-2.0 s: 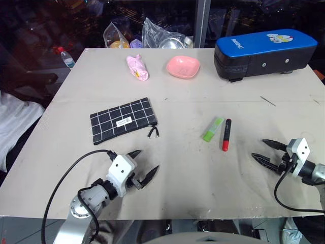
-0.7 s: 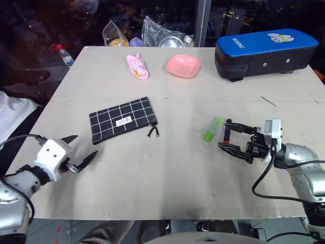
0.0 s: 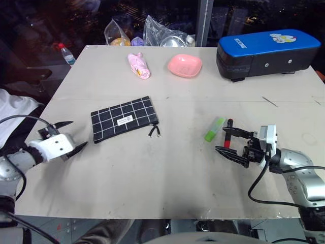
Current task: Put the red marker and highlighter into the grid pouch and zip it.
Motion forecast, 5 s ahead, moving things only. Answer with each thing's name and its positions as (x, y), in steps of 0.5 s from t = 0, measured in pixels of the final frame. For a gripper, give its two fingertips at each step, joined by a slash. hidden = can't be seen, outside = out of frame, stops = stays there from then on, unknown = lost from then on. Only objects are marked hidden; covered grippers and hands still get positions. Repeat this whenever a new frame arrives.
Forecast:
black grid pouch: (123, 120) (133, 115) (143, 109) (153, 104) (157, 101) (160, 95) (174, 90) (178, 101) (178, 107) stops
left gripper: (74, 121)/(88, 142) (92, 114)/(105, 134) (111, 107)/(122, 127) (128, 100)/(137, 120) (144, 103)/(149, 118) (152, 107)/(152, 110) (151, 93)/(154, 96) (165, 112)/(167, 114) (167, 122)/(170, 124) stops
right gripper: (215, 147)/(222, 129) (215, 146)/(222, 127) (215, 144)/(223, 126) (215, 143)/(223, 125) (215, 139)/(224, 121) (216, 137)/(225, 119) (212, 116)/(226, 103) (207, 98)/(222, 86) (204, 100)/(214, 88) (199, 102)/(210, 91) (199, 100)/(207, 94)

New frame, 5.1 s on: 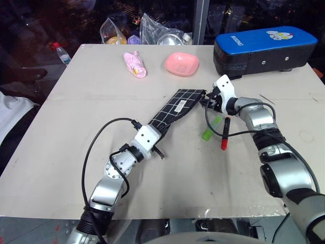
left gripper: (167, 123)/(170, 125) (166, 121)/(169, 123) (165, 117)/(168, 119) (165, 117)/(168, 119) (162, 112)/(165, 114) (158, 106)/(161, 108) (158, 106)/(161, 108) (158, 106)/(161, 108) (159, 106)/(162, 107) (160, 106)/(163, 108) (162, 107)/(165, 109)
right gripper: (200, 100)/(206, 95) (201, 99)/(203, 97) (199, 100)/(201, 98) (197, 103)/(198, 101) (198, 106)/(199, 104) (195, 106)/(196, 104) (191, 109)/(192, 107) (187, 111)/(188, 109) (182, 112)/(182, 110) (179, 112)/(179, 110) (174, 112)/(175, 110)

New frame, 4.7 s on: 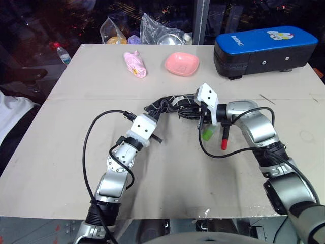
black grid pouch: (177, 104) (180, 105) (184, 108) (184, 107) (183, 107) (182, 107) (180, 107) (178, 107) (180, 108) (181, 108) (183, 108)
left gripper: (160, 106)/(163, 108) (164, 108)/(167, 110) (172, 117)/(175, 120) (172, 119)/(174, 121) (171, 120)/(174, 122) (171, 120)/(173, 122) (170, 121)/(173, 123) (170, 121)/(173, 124) (170, 121)/(173, 123) stops
right gripper: (178, 112)/(178, 110) (172, 112)/(172, 110) (173, 112)/(173, 110) (174, 121)/(175, 108) (176, 129)/(178, 106) (184, 127)/(186, 104) (188, 115)/(190, 102) (193, 103)/(194, 101) (186, 109)/(188, 103) (183, 114)/(188, 101) (187, 120)/(193, 98)

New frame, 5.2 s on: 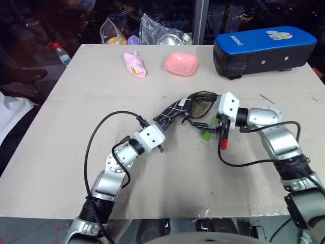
black grid pouch: (185, 108) (183, 104) (183, 104) (184, 104) (186, 103) (192, 107) (194, 109) (192, 107) (187, 102) (182, 98) (185, 98)
red and black marker: (226, 135) (226, 135) (229, 133) (251, 123) (221, 103) (214, 104) hidden (196, 112) hidden hidden hidden
green highlighter: (213, 129) (213, 129) (213, 129) (212, 128) (210, 128) (210, 128) (210, 128) (209, 127) (207, 126) (206, 125) (206, 122)
left gripper: (170, 118)/(172, 120) (168, 116)/(170, 118) (168, 116)/(170, 118) (169, 116)/(171, 118) (170, 115)/(173, 117) (175, 118)/(177, 121) (176, 118)/(177, 121) (171, 113)/(172, 116) (164, 108)/(166, 111) (157, 103)/(159, 106) (162, 104)/(164, 107)
right gripper: (190, 124)/(196, 97) (215, 128)/(233, 116) (220, 136)/(234, 134) (248, 128)/(254, 126) (222, 106)/(224, 100) (210, 107)/(211, 101) (199, 110)/(201, 97) (194, 115)/(200, 94) (197, 123)/(205, 110) (199, 132)/(210, 126) (204, 127)/(210, 122)

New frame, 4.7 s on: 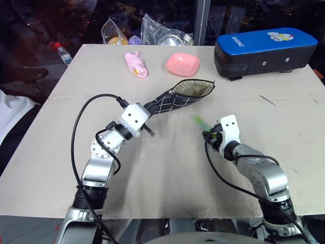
black grid pouch: (181, 97) (188, 99) (196, 102) (203, 103) (207, 102) (207, 102) (207, 105) (207, 108) (204, 111) (202, 112) (200, 113)
green highlighter: (206, 128) (207, 118) (208, 109) (207, 103) (202, 106) (202, 107) (202, 108) (202, 110) (201, 112) hidden hidden
left gripper: (156, 102)/(158, 105) (166, 105)/(168, 108) (176, 108)/(178, 111) (183, 110)/(185, 113) (183, 110)/(185, 113) (185, 112)/(187, 114) (185, 117)/(187, 119) (185, 120)/(187, 123) (183, 121)/(185, 124) (180, 121)/(182, 124) (167, 118)/(172, 126)
right gripper: (203, 133)/(210, 130) (205, 123)/(210, 118) (207, 113)/(210, 105) (213, 99)/(215, 84) (228, 86)/(238, 57) (210, 126)/(221, 110) (194, 129)/(205, 118) (189, 123)/(194, 117) (197, 123)/(198, 120) (221, 116)/(222, 114) (239, 111)/(242, 109)

